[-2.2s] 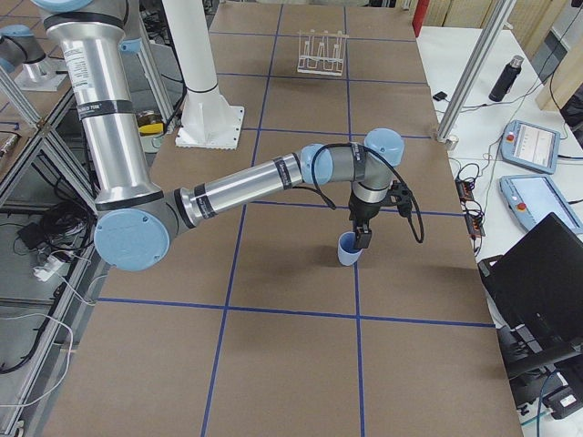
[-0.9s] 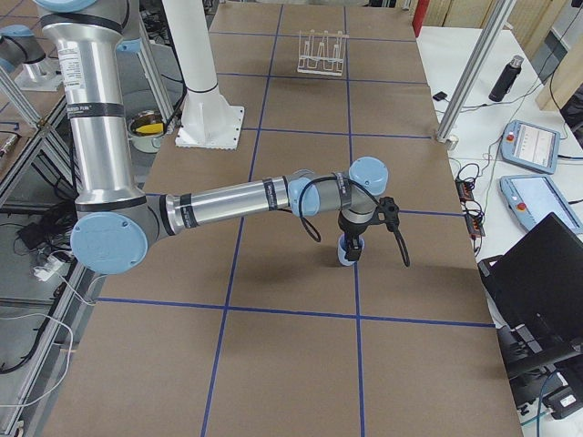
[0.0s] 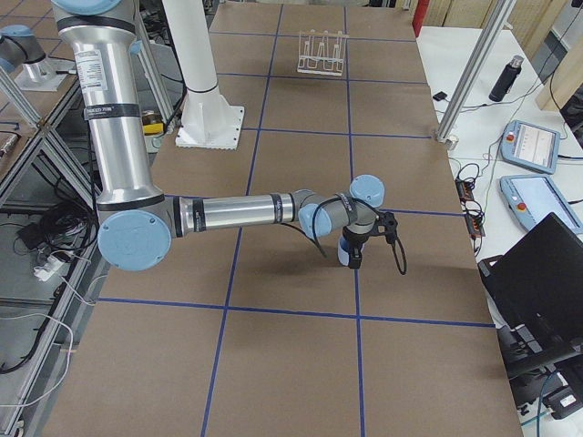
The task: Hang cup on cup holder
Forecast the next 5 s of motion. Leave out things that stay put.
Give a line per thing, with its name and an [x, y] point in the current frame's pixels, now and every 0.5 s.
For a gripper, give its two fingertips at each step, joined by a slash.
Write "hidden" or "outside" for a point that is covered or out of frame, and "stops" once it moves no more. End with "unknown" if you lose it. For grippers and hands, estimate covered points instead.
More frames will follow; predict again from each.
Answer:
light blue cup: [349, 249] [349, 249] [350, 246] [353, 226] [353, 184] [351, 147] [350, 110] [340, 88] [330, 66] [321, 52] [315, 43]
robot's left gripper: outside/[328, 0] outside/[328, 0] outside/[328, 1] outside outside/[341, 2] [345, 7]/[346, 11] [345, 13]/[347, 15] [345, 22]/[349, 21] [340, 39]/[345, 29] [328, 46]/[335, 30] [320, 42]/[328, 21]
robot's right gripper: [349, 240]/[351, 265] [349, 242]/[351, 266] [351, 251]/[351, 256] [357, 236]/[357, 238] [354, 190]/[354, 191] [348, 153]/[347, 154] [345, 122]/[344, 123] [336, 92]/[336, 93] [325, 73]/[324, 74] [315, 58]/[314, 59] [309, 51]/[308, 52]

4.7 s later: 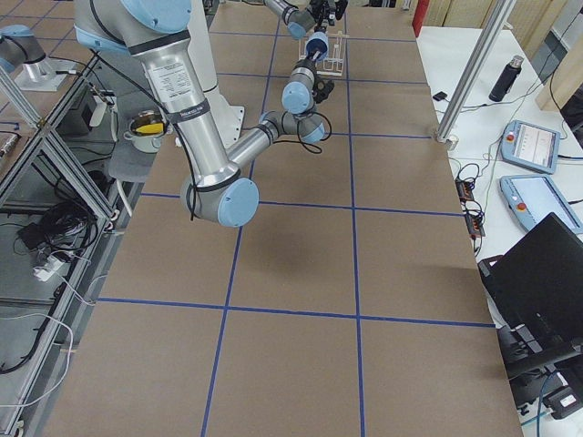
light blue cup: [317, 46] [313, 41] [309, 36] [308, 36] [308, 36] [307, 36] [319, 32] [333, 27] [347, 21] [349, 18] [350, 15]
robot's left gripper: [324, 44]/[331, 25] [316, 42]/[324, 21] [311, 43]/[320, 20] [307, 44]/[316, 22] [303, 44]/[313, 22] [304, 42]/[313, 22] [305, 41]/[312, 24] [316, 35]/[322, 17] [345, 21]/[349, 7] [359, 6]/outside [360, 1]/outside
robot's right gripper: [311, 54]/[310, 55] [306, 48]/[305, 49] [303, 46]/[302, 47] [302, 45]/[301, 46] [301, 46]/[301, 47] [301, 45]/[299, 46] [306, 39]/[294, 54] [317, 52]/[305, 73] [330, 99]/[328, 124] [358, 154]/[363, 181] [379, 207]/[390, 234]

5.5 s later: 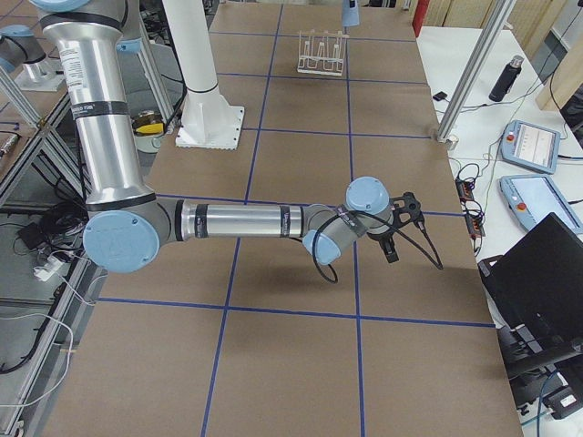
light blue cup: [351, 13] [352, 15] [349, 18] [341, 24] [338, 29] [339, 33] [337, 38] [336, 44] [335, 52] [335, 57] [334, 57]
robot's left gripper: [350, 8]/[353, 7] [353, 8]/[352, 11] [352, 4]/[350, 10] [343, 13]/[341, 21] [340, 20]/[339, 27] [342, 24]/[340, 32] [339, 28]/[337, 36] [339, 36]/[337, 44] [338, 39]/[336, 47] [339, 36]/[336, 46] [343, 20]/[340, 30]
robot's right gripper: [381, 226]/[392, 254] [381, 232]/[392, 259] [379, 236]/[388, 264] [374, 232]/[383, 260] [370, 210]/[378, 239] [370, 210]/[378, 238] [369, 210]/[378, 239] [370, 210]/[378, 238] [370, 209]/[379, 237] stops

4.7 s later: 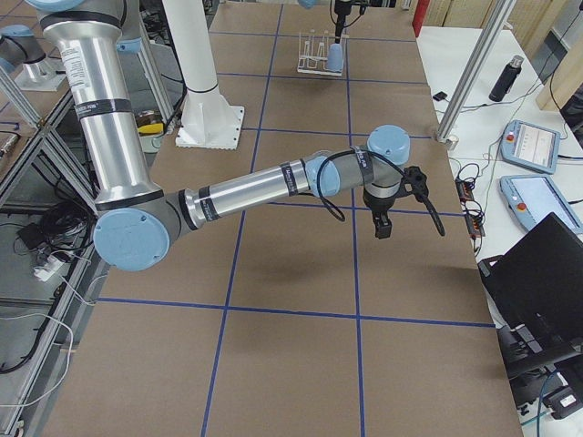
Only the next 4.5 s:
robot's left gripper: [340, 33]/[337, 42] [345, 8]/[341, 17] [341, 4]/[338, 12] [345, 4]/[343, 12] [347, 1]/[344, 9] stops
robot's right gripper: [370, 207]/[379, 235] [371, 210]/[380, 237] [367, 210]/[373, 238] [349, 229]/[353, 257] [342, 238]/[348, 267] [334, 244]/[340, 272] [334, 235]/[341, 263] stops

